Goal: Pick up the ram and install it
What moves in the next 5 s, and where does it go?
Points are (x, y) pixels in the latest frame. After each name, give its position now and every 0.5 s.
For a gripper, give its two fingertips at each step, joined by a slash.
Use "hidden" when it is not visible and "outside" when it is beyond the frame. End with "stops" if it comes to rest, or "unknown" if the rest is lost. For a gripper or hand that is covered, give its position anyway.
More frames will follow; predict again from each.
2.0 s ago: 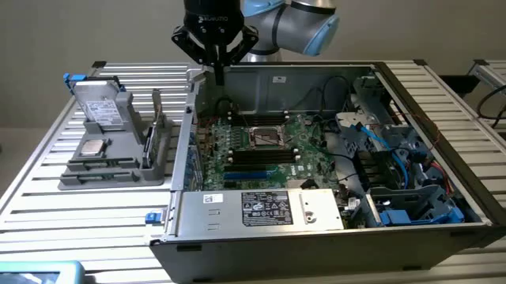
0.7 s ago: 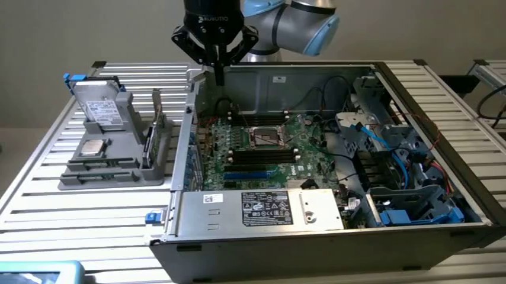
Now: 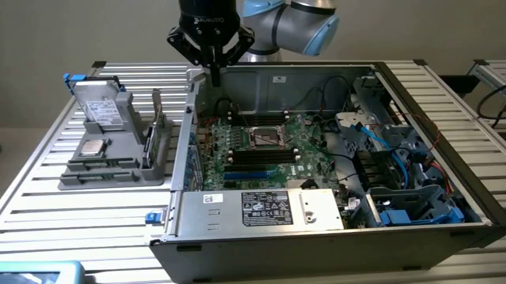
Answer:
gripper: (216, 84)/(216, 84) (205, 85)/(205, 85) (192, 87)/(191, 87) (180, 89)/(179, 89) (169, 93)/(169, 93) (162, 96)/(162, 96) (156, 99)/(155, 99) (150, 103)/(149, 103) (146, 105)/(145, 105) (141, 106)/(140, 106) (133, 108)/(132, 108)

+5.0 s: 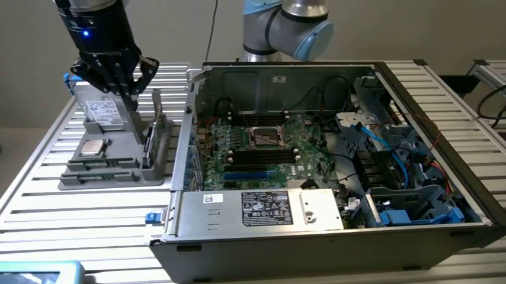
gripper: (133, 108)/(132, 108) (124, 110)/(123, 110) (114, 111)/(114, 111) (105, 111)/(105, 111) (98, 112)/(98, 112) (92, 112)/(92, 112) (87, 113)/(86, 113) stops

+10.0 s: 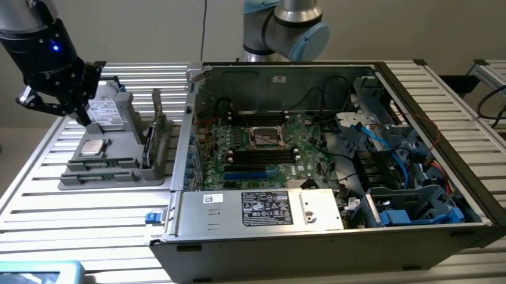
gripper: (85, 123)/(84, 123) (85, 123)/(84, 123) (85, 124)/(84, 124) (85, 124)/(85, 124) (85, 124)/(85, 124) (86, 124)/(86, 124) (86, 124)/(86, 124) (86, 124)/(86, 125) (88, 121)/(84, 128) (89, 121)/(84, 131) (88, 124)/(84, 134)

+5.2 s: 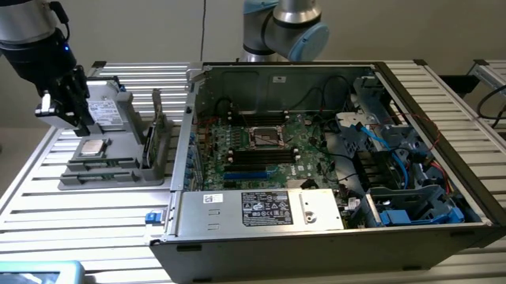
gripper: (88, 125)/(84, 135) (90, 129)/(86, 139) (92, 132)/(88, 142) (94, 136)/(90, 146) (95, 140)/(91, 150) (95, 143)/(91, 153) (95, 147)/(92, 157) (97, 150)/(94, 160) (99, 153)/(95, 163) (100, 156)/(97, 166) (101, 159)/(98, 169)

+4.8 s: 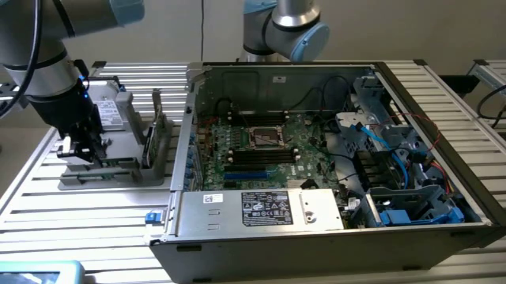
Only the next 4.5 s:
green RAM stick: (97, 177) (97, 177) (97, 177) (97, 177) (97, 177) (97, 177) (97, 177) (97, 177) (95, 173) (90, 167)
gripper: (101, 158)/(97, 168) (102, 161)/(99, 171) (103, 163)/(100, 174) (105, 165)/(101, 176) (105, 167)/(102, 177) (106, 169)/(103, 179) (107, 170)/(104, 180) (106, 173)/(105, 178) (103, 170)/(103, 171) (99, 164)/(98, 165)

